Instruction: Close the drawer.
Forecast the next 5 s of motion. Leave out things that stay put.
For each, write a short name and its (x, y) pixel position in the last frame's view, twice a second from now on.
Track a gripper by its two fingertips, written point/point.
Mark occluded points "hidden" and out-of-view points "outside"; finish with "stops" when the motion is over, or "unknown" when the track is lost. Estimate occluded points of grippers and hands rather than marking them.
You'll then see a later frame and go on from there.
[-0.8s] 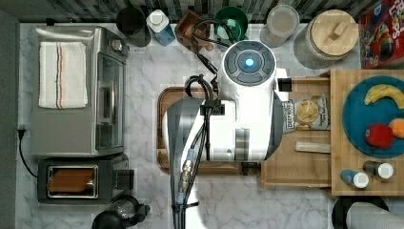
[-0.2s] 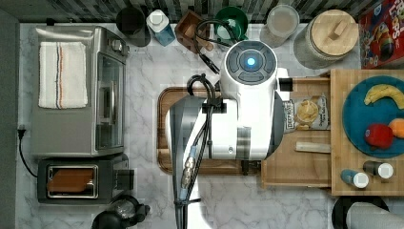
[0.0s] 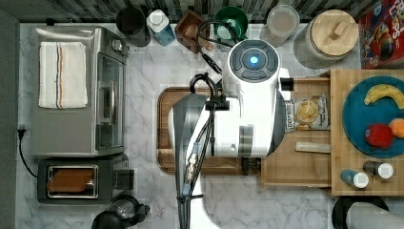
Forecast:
wooden drawer with black handle: (296, 131) (296, 131) (296, 131) (296, 131) (296, 131) (296, 131) (296, 131) (304, 131) (312, 131) (326, 131) (340, 131)
bag of potato chips: (302, 114) (302, 114) (302, 114) (302, 114) (302, 114) (302, 114) (302, 114) (309, 115) (316, 114) hidden hidden
narrow pale packet: (314, 147) (314, 147) (314, 147) (314, 147) (314, 147) (314, 147) (314, 147) (321, 147) (328, 147) hidden hidden
gripper: (244, 107)/(237, 101) (246, 109)/(223, 94) (233, 111)/(208, 104) (216, 120)/(208, 119) (214, 119)/(209, 119) (222, 118)/(217, 118) (244, 109)/(239, 110) (257, 110)/(252, 110) (265, 109)/(260, 110) (279, 109)/(274, 110) (304, 110)/(299, 111)

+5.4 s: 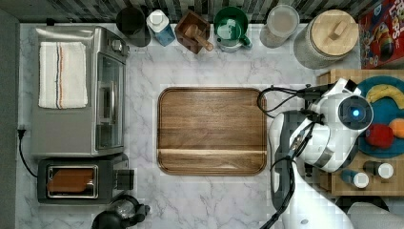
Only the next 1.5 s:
wooden drawer with black handle: (352, 131) (361, 131) stops

